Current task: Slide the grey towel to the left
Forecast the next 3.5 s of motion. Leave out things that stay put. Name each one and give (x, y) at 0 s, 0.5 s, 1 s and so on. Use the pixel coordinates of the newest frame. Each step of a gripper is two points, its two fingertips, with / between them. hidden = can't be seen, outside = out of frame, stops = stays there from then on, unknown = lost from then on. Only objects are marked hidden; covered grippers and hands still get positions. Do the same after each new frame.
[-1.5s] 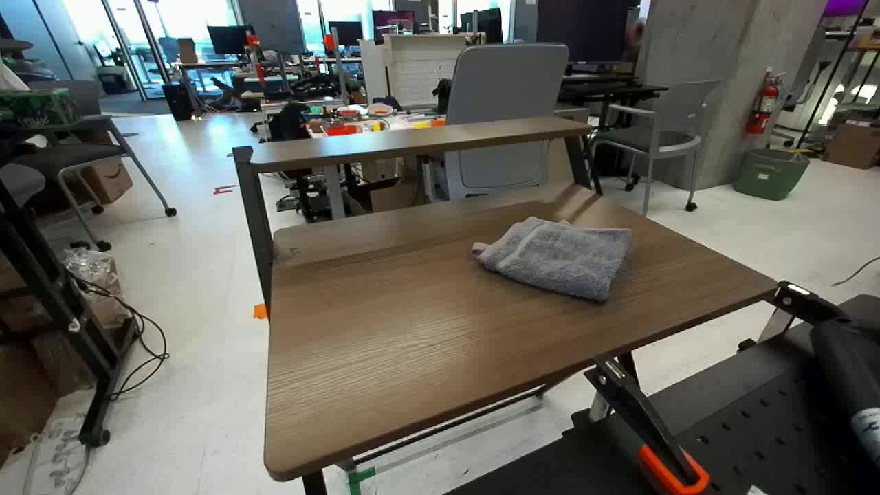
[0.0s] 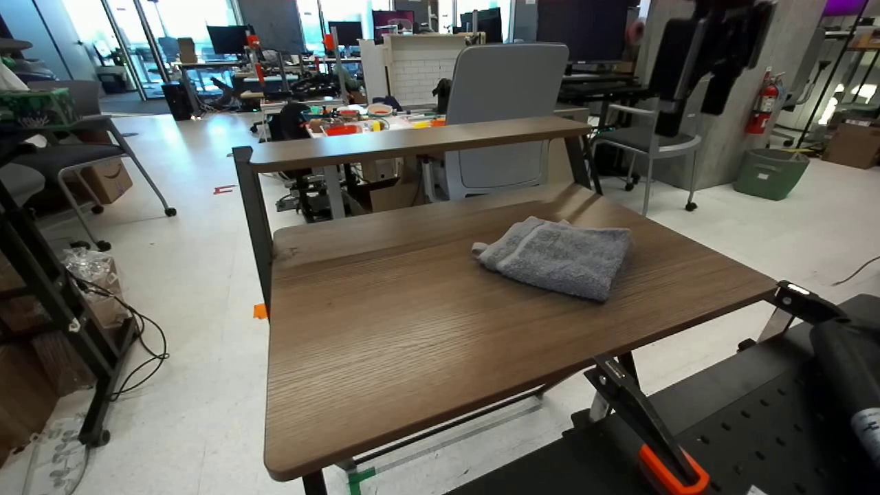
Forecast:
grey towel: (558, 257) (558, 257) (558, 257) (558, 257) (558, 257) (536, 256) (483, 257) (428, 262)
gripper: (708, 114)/(667, 135) (668, 149)/(628, 169) (658, 163)/(617, 182) (610, 195)/(569, 213) (577, 230)/(538, 246) (551, 247)/(513, 264) (492, 248)/(454, 266) (437, 257)/(399, 277)

